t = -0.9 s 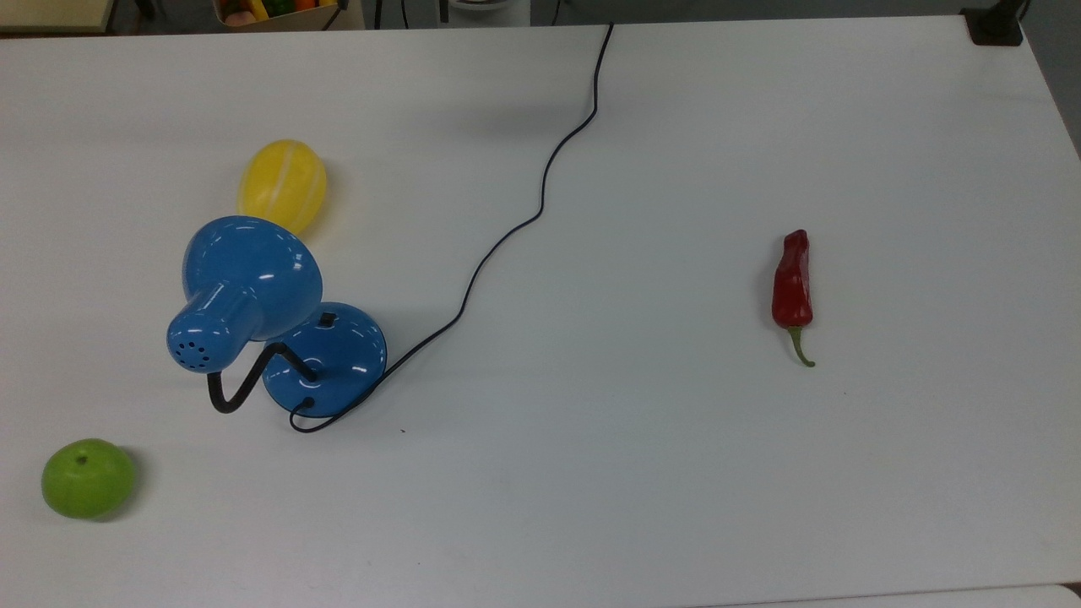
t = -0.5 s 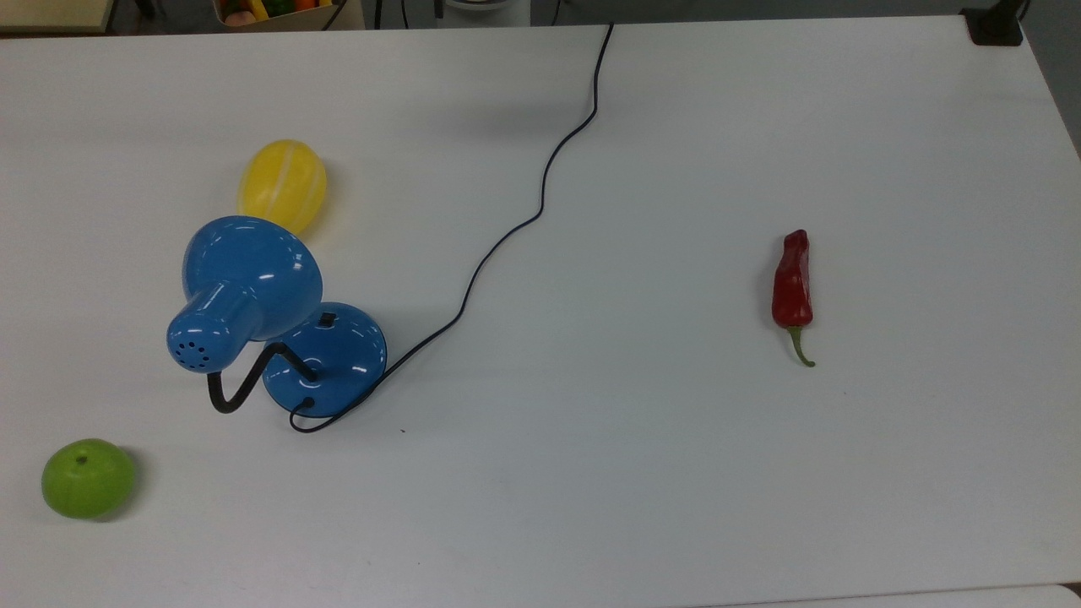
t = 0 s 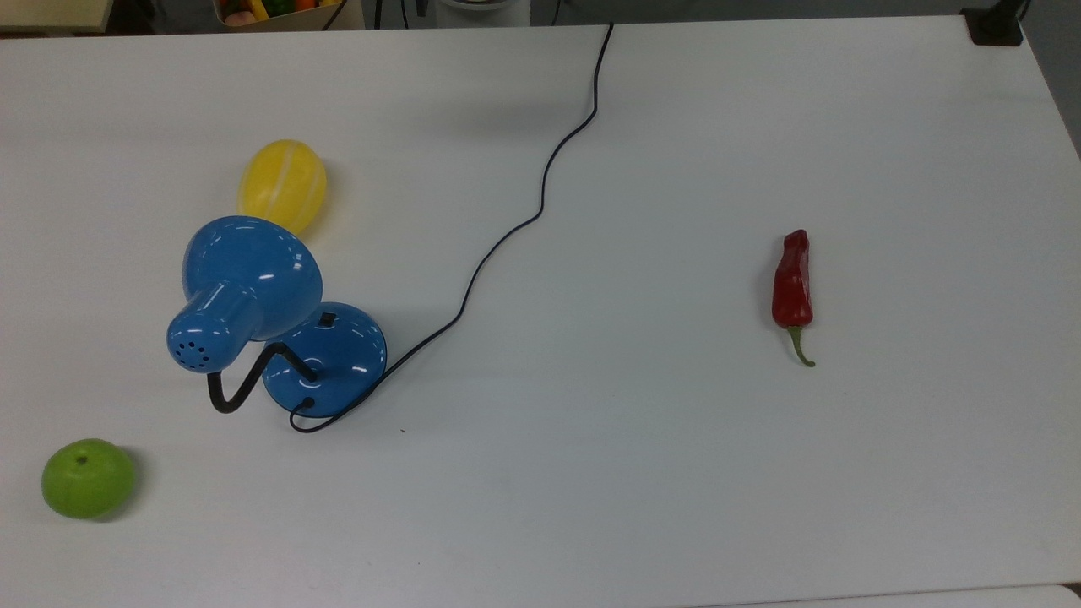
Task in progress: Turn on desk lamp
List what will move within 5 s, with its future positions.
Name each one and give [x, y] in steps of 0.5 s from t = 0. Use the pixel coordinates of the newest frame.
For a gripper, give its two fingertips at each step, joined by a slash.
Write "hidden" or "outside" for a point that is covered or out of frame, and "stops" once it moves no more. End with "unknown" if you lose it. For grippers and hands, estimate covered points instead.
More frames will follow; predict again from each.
gripper: outside/[415, 11] [330, 0]/[422, 12] [341, 19]/[431, 30] [354, 29]/[420, 37] [386, 37]/[387, 37] [356, 63]/[357, 64] [333, 142]/[334, 142] [332, 203]/[333, 203] [325, 261]/[326, 261] [323, 294]/[324, 295] [320, 314]/[321, 314]

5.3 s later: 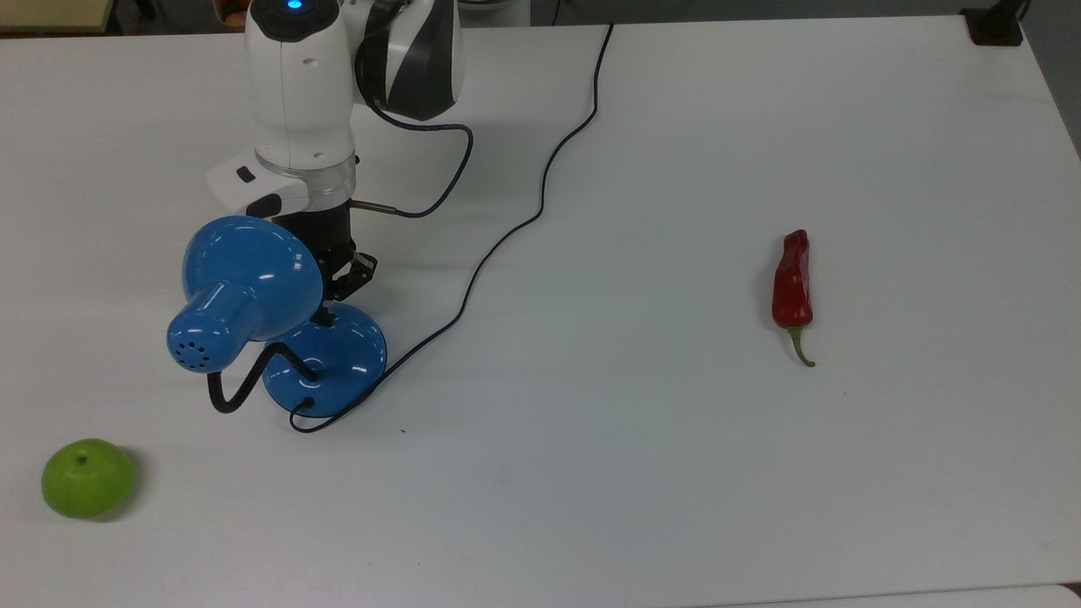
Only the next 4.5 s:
gripper: [322, 316]/[323, 316] [324, 319]/[325, 319] [323, 324]/[324, 324] [322, 327]/[323, 328] [321, 328]/[322, 328] [331, 282]/[331, 282] [402, 178]/[403, 178] [430, 67]/[431, 67] [392, 27]/[430, 30] [358, 9]/[449, 17]

